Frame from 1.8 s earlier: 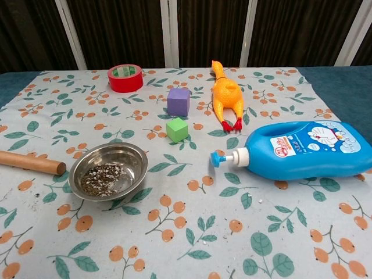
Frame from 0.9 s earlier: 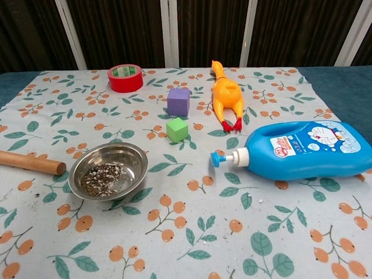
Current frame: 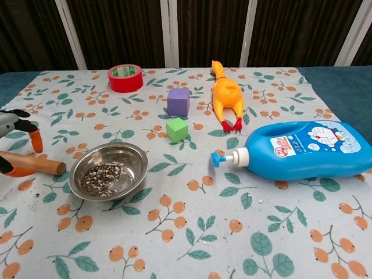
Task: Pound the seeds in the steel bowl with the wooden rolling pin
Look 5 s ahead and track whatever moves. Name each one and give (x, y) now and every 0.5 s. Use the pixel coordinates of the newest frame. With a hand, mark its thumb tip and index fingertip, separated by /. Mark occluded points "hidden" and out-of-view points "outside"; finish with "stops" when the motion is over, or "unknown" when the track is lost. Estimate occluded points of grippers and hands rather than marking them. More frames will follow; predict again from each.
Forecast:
wooden rolling pin: (16, 160) (17, 160) (19, 162) (22, 169) (23, 165) (23, 133) (44, 80) (90, 83) (124, 89) (119, 101) (112, 110)
five-fingered robot hand: (34, 171)/(39, 151) (44, 173)/(48, 156) (49, 171)/(46, 159) (54, 169)/(41, 159) (58, 162)/(42, 152) (55, 127)/(38, 117) (73, 48)/(60, 34) (106, 45)/(100, 42) (128, 45)/(129, 52) (121, 58)/(122, 65) (114, 71)/(116, 76)

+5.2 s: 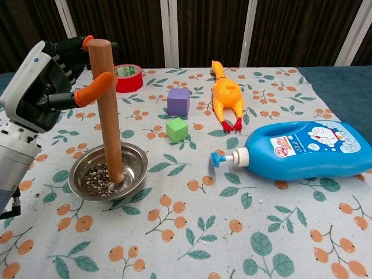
wooden rolling pin: (109, 114) (108, 119) (112, 109) (112, 117) (108, 119) (106, 109) (109, 120) (106, 115) (99, 78) (49, 41) (13, 82)
five-fingered robot hand: (110, 76)/(112, 81) (110, 83)/(113, 87) (114, 73)/(116, 77) (114, 81)/(116, 85) (109, 84)/(112, 87) (107, 72)/(110, 75) (113, 86)/(115, 89) (108, 80)/(111, 83) (100, 30)/(103, 38) (68, 4)/(67, 6) (41, 79)/(27, 63)

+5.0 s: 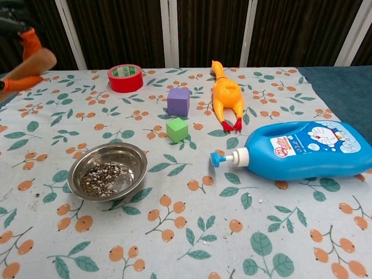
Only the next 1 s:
wooden rolling pin: (13, 82) (5, 151) (2, 169)
five-fingered robot hand: (41, 79)/(27, 63) (28, 158)/(16, 144) (18, 177)/(6, 163)

